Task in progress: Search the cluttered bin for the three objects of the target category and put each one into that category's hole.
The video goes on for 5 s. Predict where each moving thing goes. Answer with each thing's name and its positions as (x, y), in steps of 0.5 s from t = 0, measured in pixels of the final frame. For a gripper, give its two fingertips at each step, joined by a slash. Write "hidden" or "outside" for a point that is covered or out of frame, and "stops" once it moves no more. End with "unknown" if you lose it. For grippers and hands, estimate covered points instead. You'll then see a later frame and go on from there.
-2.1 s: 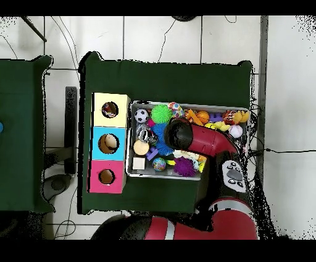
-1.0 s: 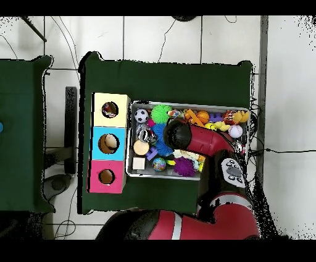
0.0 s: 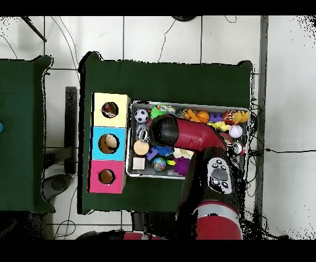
crumpled polka-dot wrapper: (165, 121) (155, 120) (148, 117) (121, 124) (90, 126) (97, 121) (115, 113) (116, 108) (114, 104) (115, 103) (112, 103)
gripper: (172, 121)/(172, 121) (165, 121)/(165, 121) (158, 116)/(158, 116) (128, 121)/(128, 121) (90, 121)/(90, 121) (112, 106)/(112, 106) (127, 99)/(127, 99) (124, 96)/(124, 96) (124, 94)/(124, 94) (125, 90)/(125, 90) (121, 94)/(121, 94)

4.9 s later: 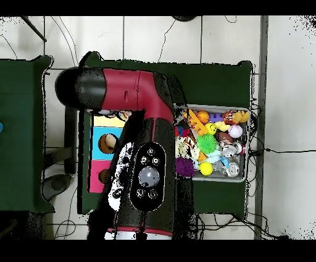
crumpled polka-dot wrapper: (114, 103) (108, 104) (104, 105) (107, 106) (113, 108) (114, 114) (107, 121) (99, 126) (100, 125) (101, 125) (102, 121)
gripper: (123, 93)/(123, 93) (116, 97)/(116, 97) (111, 100)/(111, 100) (116, 101)/(116, 101) (123, 104)/(123, 104) (125, 110)/(125, 110) (117, 115)/(117, 115) (106, 121)/(106, 121) (109, 118)/(109, 118) (109, 118)/(109, 118) (109, 111)/(109, 111)

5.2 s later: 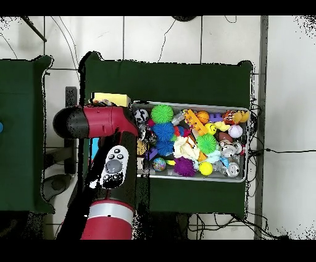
crumpled polka-dot wrapper: (102, 120) (107, 118) (110, 116) (110, 116) (109, 117) (107, 118) (106, 118) (105, 118) (104, 118) stops
gripper: (111, 107)/(111, 107) (116, 105)/(116, 105) (119, 104)/(119, 104) (117, 104)/(117, 104) (110, 108)/(117, 109) (110, 109)/(118, 110) (109, 109)/(117, 110) (107, 111)/(115, 113) stops

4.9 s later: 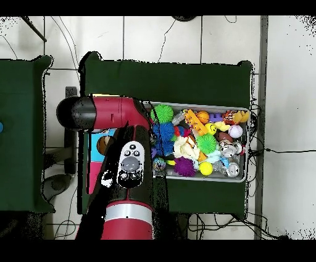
crumpled polka-dot wrapper: (104, 116) (103, 115) (103, 115) (100, 114) (96, 112) (97, 110) (98, 109) (102, 105) (105, 104) (106, 107) (106, 112)
gripper: (106, 112)/(115, 113) (106, 112)/(115, 113) (108, 112)/(114, 113) (106, 117)/(106, 117) (103, 113)/(103, 113) (105, 112)/(105, 112) (105, 112)/(105, 112) (107, 106)/(107, 106) (109, 105)/(109, 105) (111, 108)/(111, 108) (112, 113)/(112, 113)

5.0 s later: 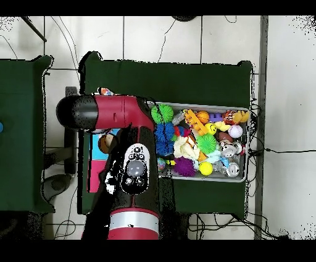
gripper: (112, 113)/(112, 113) (113, 118)/(113, 118) (113, 118)/(113, 118) (112, 117)/(112, 117) (105, 113)/(116, 114) (104, 112)/(115, 114) (101, 112)/(112, 113) (98, 108)/(109, 109) (94, 103)/(106, 105) (99, 103)/(99, 103) (96, 109)/(96, 109)

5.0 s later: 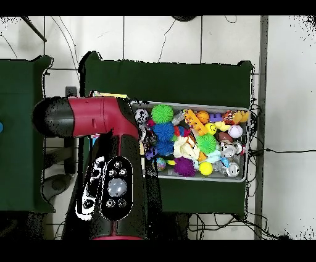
gripper: (96, 111)/(96, 111) (101, 115)/(101, 115) (105, 116)/(105, 116) (108, 114)/(108, 114) (109, 115)/(109, 115) (113, 114)/(113, 114) (117, 107)/(117, 107) (119, 107)/(119, 107) (119, 107)/(119, 107) (116, 108)/(116, 108) (116, 103)/(116, 103)

